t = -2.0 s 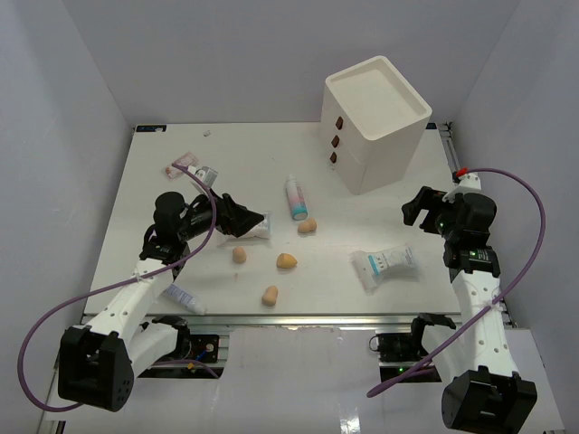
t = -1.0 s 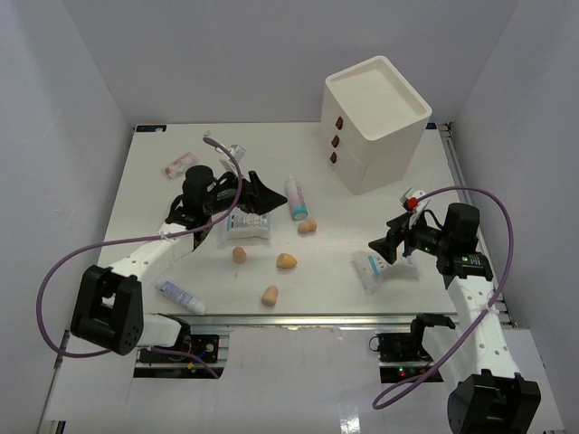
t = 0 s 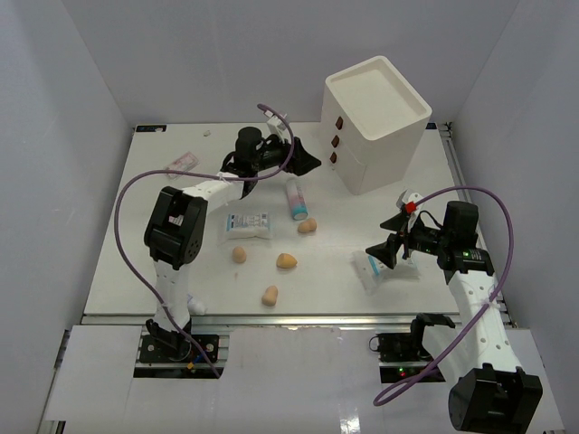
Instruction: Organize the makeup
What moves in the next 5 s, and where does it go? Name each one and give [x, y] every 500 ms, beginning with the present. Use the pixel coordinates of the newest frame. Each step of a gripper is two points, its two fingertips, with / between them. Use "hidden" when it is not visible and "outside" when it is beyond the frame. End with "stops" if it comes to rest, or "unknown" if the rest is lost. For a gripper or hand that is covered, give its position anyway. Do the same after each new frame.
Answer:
white drawer cabinet: [375, 125] [375, 125] [375, 125] [375, 125] [375, 125] [374, 125] [370, 129] [365, 132] stops
white drawer with brown handle: [366, 118] [366, 118] [366, 118] [366, 118] [366, 118] [364, 119] [350, 132] [339, 144] [336, 148] stops
robot's left gripper: [306, 154]/[321, 162] [322, 131]/[336, 141] [328, 119]/[340, 130] [334, 123]/[344, 130] [338, 124]/[342, 126] [338, 128]/[339, 128] [323, 146]/[324, 147] [313, 157]/[314, 158] [307, 158]/[314, 163] [289, 143]/[306, 157] [231, 203]/[253, 217]
robot's right gripper: [366, 248]/[380, 225] [364, 250]/[377, 226] [362, 251]/[375, 227] [362, 251]/[375, 227] [361, 251]/[374, 227] [361, 251]/[374, 227] [362, 250]/[376, 226] [362, 250]/[376, 225] [361, 252]/[374, 227] [351, 258]/[350, 224] [313, 255]/[305, 230]

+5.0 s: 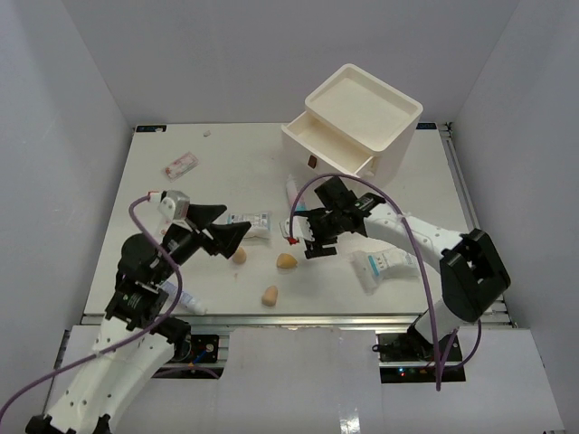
beige gourd-shaped makeup sponge: hidden hidden hidden [291, 218] [344, 146] hidden hidden [356, 165] stops
beige elongated makeup sponge: [270, 296] [270, 296] [270, 296] [270, 296] [270, 296] [270, 296] [270, 296] [270, 296] [272, 297] [292, 254] [317, 156]
robot's left gripper: [227, 206]/[250, 221] [214, 214]/[239, 227] [211, 213]/[236, 225] [209, 213]/[234, 224] [238, 225]/[259, 233] [243, 237]/[263, 240] [244, 257]/[266, 254] [264, 282]/[285, 284] [275, 290]/[279, 290] [293, 231]/[294, 231] [325, 127]/[326, 126]
robot's right gripper: [312, 253]/[304, 229] [306, 239]/[302, 220] [304, 230]/[303, 226] [288, 224]/[287, 221] [342, 141]/[344, 138] [341, 151]/[354, 140] [339, 168]/[352, 151] [344, 238]/[350, 217] [345, 238]/[350, 216] [346, 236]/[353, 214] [347, 235]/[354, 213]

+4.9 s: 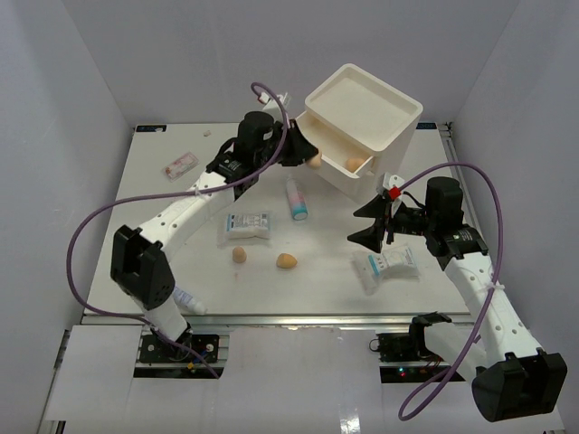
beige elongated makeup sponge: [314, 158] [325, 148] [333, 151] [336, 155] [336, 155] [336, 155] [336, 155] [335, 155] [332, 155] [325, 154] [323, 154]
orange teardrop makeup sponge: [287, 261] [287, 261] [287, 261] [287, 261] [287, 261] [287, 261] [296, 193] [332, 140] [316, 142] [315, 141] [323, 132]
robot's left gripper: [315, 151]/[316, 151] [326, 126]/[331, 125] [314, 127]/[329, 125] [231, 184]/[251, 189] [203, 214]/[224, 217] [204, 214]/[226, 217] [206, 214]/[228, 218] [211, 215]/[233, 220] [216, 217]/[236, 222] [231, 224]/[245, 227] [233, 248]/[246, 248]
robot's right gripper: [347, 236]/[354, 213] [347, 237]/[354, 214] [346, 247]/[349, 222] [310, 264]/[307, 239] [288, 263]/[288, 246] [285, 260]/[285, 259] [296, 194]/[296, 193] [337, 141]/[339, 138] [326, 145]/[337, 135] [324, 175]/[330, 153] [336, 253]/[335, 231]

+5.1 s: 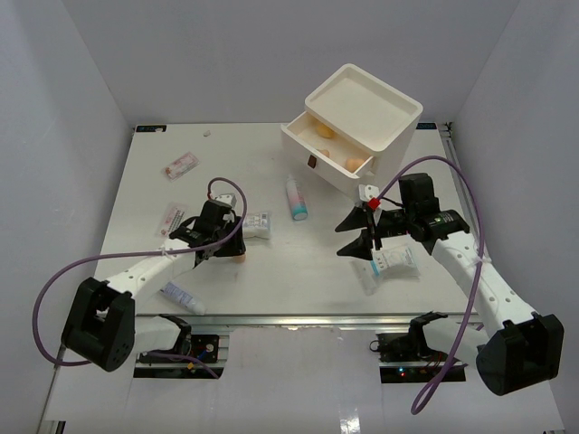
white drawer with brown handle: [336, 148] [336, 148] [336, 148] [336, 148] [336, 148] [336, 148] [336, 148] [336, 148] [336, 148] [347, 142] [359, 134]
orange teardrop makeup sponge: [325, 130] [316, 140] [306, 142] [306, 142] [306, 142] [306, 142] [306, 142] [306, 142] [306, 142] [313, 137] hidden
beige egg-shaped makeup sponge: [239, 255] [239, 255] [258, 224] [293, 193] [331, 160] [337, 162] [337, 162] [337, 162] [337, 161] [343, 156] hidden
robot's left gripper: [231, 249]/[245, 248] [235, 250]/[237, 250] [253, 219]/[253, 219] [305, 137]/[305, 137] [318, 130]/[326, 129] [314, 130]/[325, 128] [272, 173]/[283, 177] [274, 194]/[283, 197] [295, 171]/[302, 172] [320, 153]/[327, 153] [334, 140]/[342, 141]
robot's right gripper: [336, 252]/[335, 229] [337, 251]/[336, 228] [340, 248]/[340, 225] [342, 247]/[343, 224] [342, 247]/[343, 223] [343, 245]/[344, 222] [348, 219]/[353, 197] [350, 145]/[364, 133] [354, 139]/[362, 133] stops

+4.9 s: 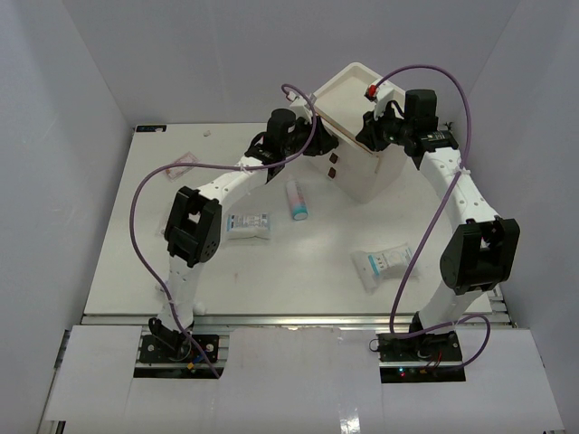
white drawer cabinet: [368, 132] [370, 133] [368, 136] [365, 140] stops
white drawer with brown handle: [356, 152] [357, 152] [356, 156] [354, 159] [353, 162] [353, 162] [348, 166] [338, 173] [333, 177] stops
robot's left gripper: [330, 142]/[338, 143] [333, 142]/[344, 143] [315, 151]/[333, 160] [318, 166]/[333, 173] [326, 163]/[336, 168] [329, 168]/[336, 171] [331, 173]/[332, 173] [315, 190]/[315, 190] [306, 185]/[321, 193] [273, 159]/[292, 168] [221, 198]/[245, 205]
robot's right gripper: [356, 138]/[360, 135] [358, 140]/[361, 137] [356, 144]/[360, 141] [355, 150]/[358, 147] [354, 151]/[357, 148] [353, 151]/[357, 148] [353, 152]/[356, 149] [354, 152]/[357, 149] [349, 159]/[364, 145] [353, 158]/[368, 134] [302, 222]/[306, 198]

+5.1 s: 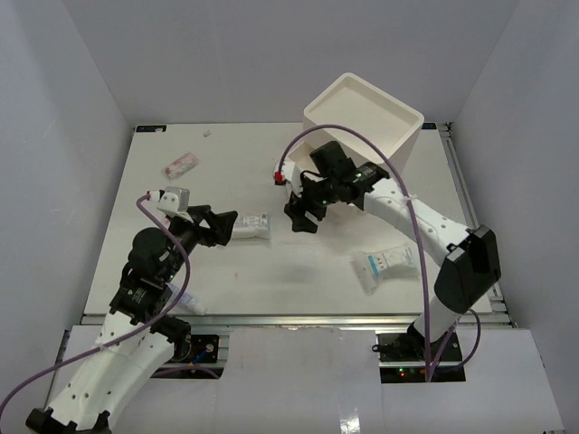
robot's left gripper: [210, 205]/[236, 210] [184, 208]/[212, 208] stops
robot's right gripper: [293, 229]/[299, 206] [278, 221]/[299, 200] [283, 214]/[305, 198] [283, 215]/[304, 200] [287, 216]/[305, 204] [287, 217]/[301, 209] [296, 233]/[308, 224] [292, 230]/[302, 218] [293, 224]/[302, 212] [289, 205]/[299, 193] [315, 158]/[329, 146]

